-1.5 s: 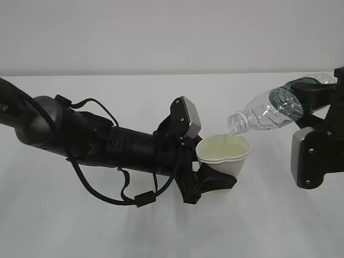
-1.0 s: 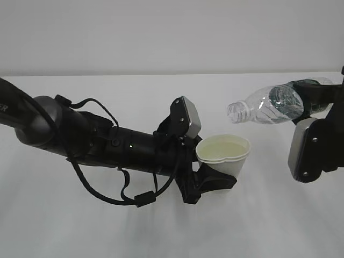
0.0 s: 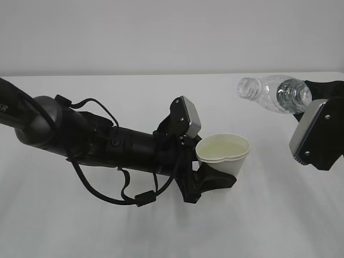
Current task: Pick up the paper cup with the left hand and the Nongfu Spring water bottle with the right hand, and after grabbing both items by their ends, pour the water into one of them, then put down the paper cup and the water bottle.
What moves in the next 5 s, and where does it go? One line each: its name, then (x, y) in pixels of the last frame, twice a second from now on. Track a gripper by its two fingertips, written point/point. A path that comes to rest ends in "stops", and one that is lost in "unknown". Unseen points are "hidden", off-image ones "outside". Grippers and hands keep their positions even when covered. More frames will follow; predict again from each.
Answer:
clear water bottle with green label: (284, 97) (291, 85) (299, 74) (304, 65) (294, 85) (284, 98) (275, 101) (267, 105) (261, 106) (259, 108) (258, 109)
robot's right gripper: (297, 109)/(309, 86) (294, 105)/(313, 85) (292, 96)/(315, 81) (288, 89)/(312, 81) (275, 110)/(296, 105) (273, 124)/(294, 119) (264, 119)/(284, 115) (255, 123)/(273, 119) (249, 124)/(267, 121) (247, 124)/(266, 121) (242, 124)/(268, 122)

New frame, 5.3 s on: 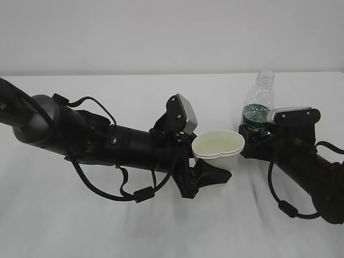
white paper cup: (218, 157) (218, 158) (217, 157) (201, 139) (174, 121) (153, 112) (133, 108) (108, 107) (95, 106) (84, 110) (78, 120)
robot's left gripper: (217, 154)/(226, 172) (217, 155)/(226, 172) (217, 154)/(226, 172) (200, 136)/(211, 149) (170, 118)/(180, 128) (161, 113)/(171, 122) (136, 109)/(146, 117) (110, 106)/(121, 112) (96, 107)/(109, 113) (79, 112)/(94, 116) (75, 121)/(90, 124)
robot's right gripper: (242, 133)/(267, 130) (257, 134)/(285, 130) (279, 132)/(310, 128) (285, 122)/(317, 119) stops

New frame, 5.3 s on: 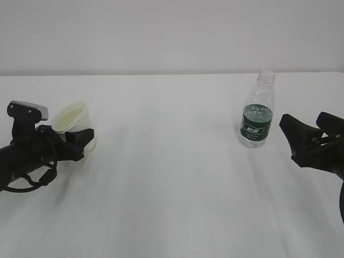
white paper cup: (75, 127) (74, 128) (72, 128) (70, 128) (70, 129) (70, 130) (72, 133) stops
robot's left gripper: (74, 129)/(89, 132) (74, 130)/(88, 134) (70, 129)/(85, 133) (69, 131)/(84, 134) (69, 131)/(84, 134) (67, 131)/(85, 135) (69, 129)/(90, 134) (69, 129)/(91, 135) (65, 145)/(88, 150) (60, 146)/(83, 151) (47, 135)/(71, 141)
robot's right gripper: (283, 122)/(315, 119) (283, 122)/(315, 119) (283, 122)/(315, 119) (283, 122)/(315, 119) (283, 122)/(314, 119) (283, 122)/(314, 120) (283, 122)/(314, 120) (282, 122)/(313, 120) (282, 122)/(313, 120) (284, 138)/(315, 134) (294, 117)/(326, 114)

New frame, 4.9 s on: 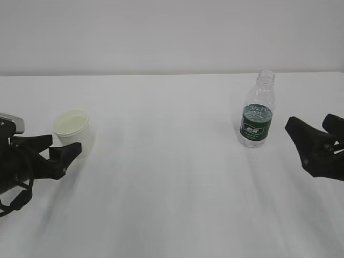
robot's left gripper: (51, 139)/(75, 145) (29, 104)/(55, 108) outside/(19, 68) outside outside outside outside stops
robot's right gripper: (291, 122)/(323, 119) (304, 83)/(337, 82) (335, 33)/outside outside outside outside stops

